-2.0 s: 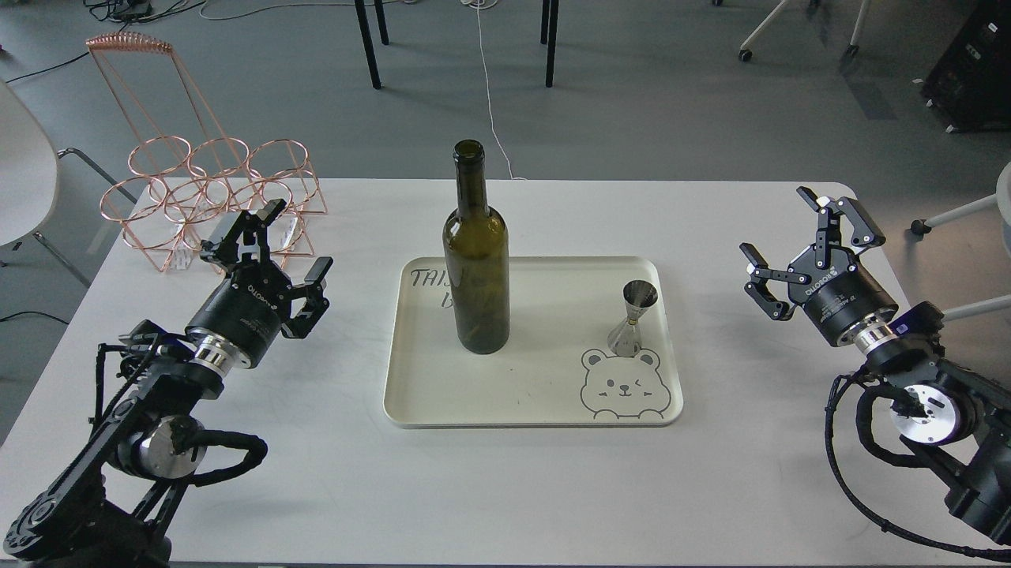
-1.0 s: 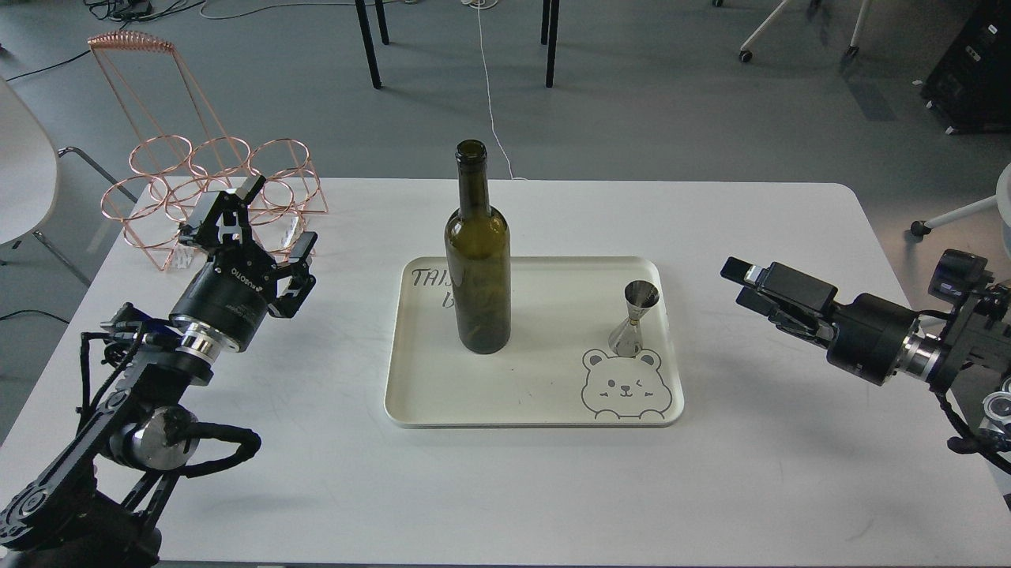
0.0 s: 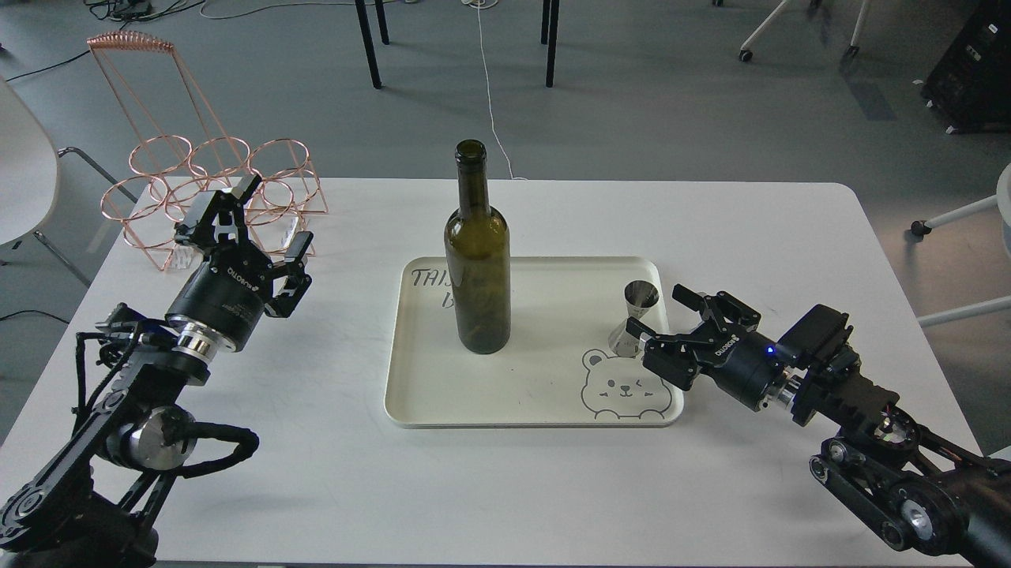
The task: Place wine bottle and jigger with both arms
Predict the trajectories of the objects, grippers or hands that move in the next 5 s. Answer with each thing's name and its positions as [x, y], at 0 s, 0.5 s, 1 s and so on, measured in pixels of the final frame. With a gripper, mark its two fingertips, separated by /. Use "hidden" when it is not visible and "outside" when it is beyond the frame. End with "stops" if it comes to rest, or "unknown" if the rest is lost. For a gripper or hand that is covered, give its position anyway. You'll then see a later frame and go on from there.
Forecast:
steel jigger: [633, 317] [633, 317] [639, 313] [689, 283] [787, 287] [796, 302] stops
robot's left gripper: [254, 177]/[305, 228] [255, 180]/[306, 231] [255, 181]/[306, 232] [254, 180]/[305, 231] [256, 178]/[307, 229] [256, 175]/[308, 226] [257, 172]/[310, 224] [255, 173]/[308, 225] [146, 115]/[212, 165] [356, 193]/[316, 165] [458, 211]/[415, 156]
robot's right gripper: [628, 323]/[668, 295] [609, 311]/[641, 289] [612, 307]/[626, 297] [653, 266]/[668, 256] [772, 272]/[790, 266] [774, 289]/[806, 279] [804, 310]/[857, 292] [811, 292]/[845, 302] [766, 126]/[738, 185] [730, 191]/[698, 245] [738, 198]/[706, 251]

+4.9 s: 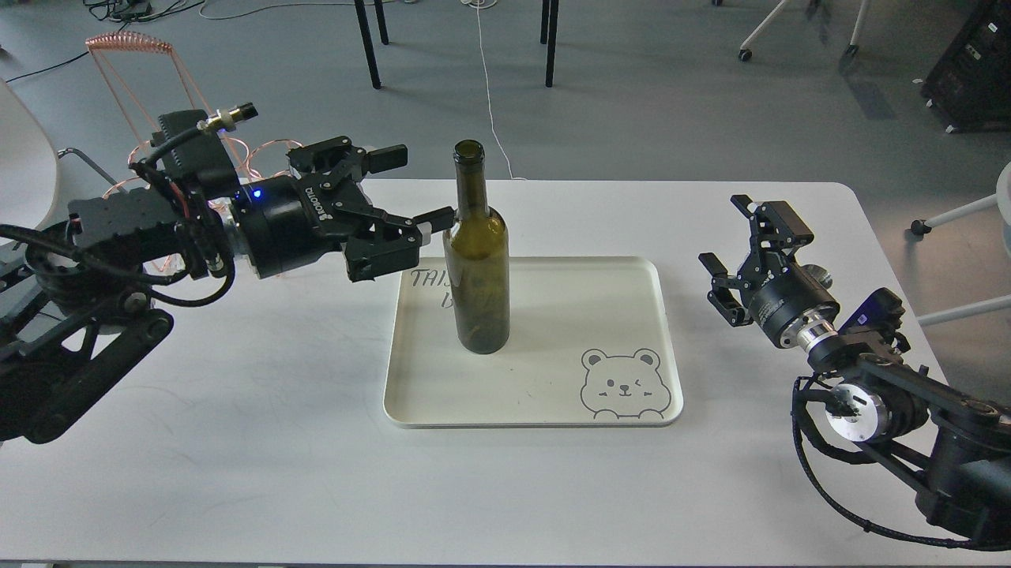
dark green wine bottle: [477, 262] [477, 262] [478, 262] [480, 265] [413, 83] [291, 86] [240, 93] [235, 102] [228, 112] [231, 122] [241, 148]
robot's left gripper: [452, 213]/[409, 157] [501, 201]/[459, 153] [523, 190]/[490, 154] [516, 174]/[509, 166] outside outside outside outside outside outside [238, 29]/[230, 27]
robot's right gripper: [736, 197]/[704, 250] [743, 195]/[711, 248] [745, 196]/[712, 248] [745, 197]/[712, 250] [745, 203]/[712, 256] [743, 212]/[711, 264] [743, 217]/[712, 269] [742, 216]/[711, 268] [741, 220]/[710, 272] stops

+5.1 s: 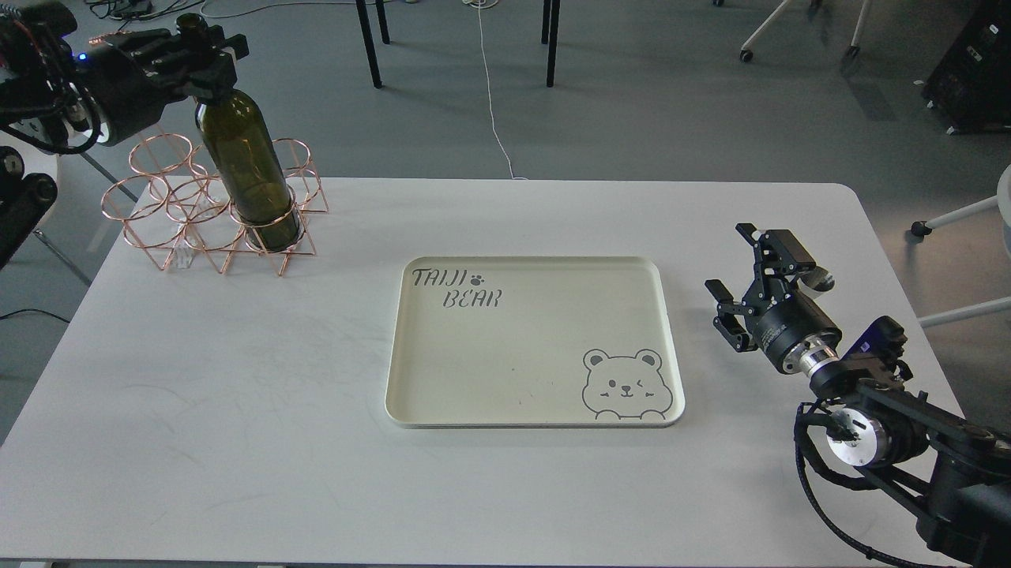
dark green wine bottle: [243, 153] [247, 162] [250, 168] [253, 174] [251, 172] [251, 174] [253, 175] [255, 178] [252, 179] stops
robot's left gripper: [241, 36]/[232, 33] [255, 63]/[241, 59] [263, 70]/[242, 65] [276, 79]/[221, 63] [270, 69]/[232, 58] [276, 79]/[218, 63] [275, 78]/[230, 65] [261, 76]/[261, 76] [282, 87]/[222, 67] [269, 66]/[208, 45] outside

